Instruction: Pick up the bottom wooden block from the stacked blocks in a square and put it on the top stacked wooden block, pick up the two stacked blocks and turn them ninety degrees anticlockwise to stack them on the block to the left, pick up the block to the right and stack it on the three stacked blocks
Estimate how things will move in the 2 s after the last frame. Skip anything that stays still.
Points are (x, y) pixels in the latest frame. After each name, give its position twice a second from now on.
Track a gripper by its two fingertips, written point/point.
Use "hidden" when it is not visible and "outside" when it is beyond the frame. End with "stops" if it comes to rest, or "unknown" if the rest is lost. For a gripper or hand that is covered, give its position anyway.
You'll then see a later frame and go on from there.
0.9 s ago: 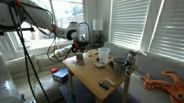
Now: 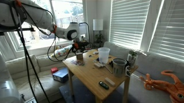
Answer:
gripper: (83, 53)/(76, 55) (83, 53)/(76, 55) (83, 51)/(75, 52) (81, 48)/(74, 48) (80, 48)/(74, 46)

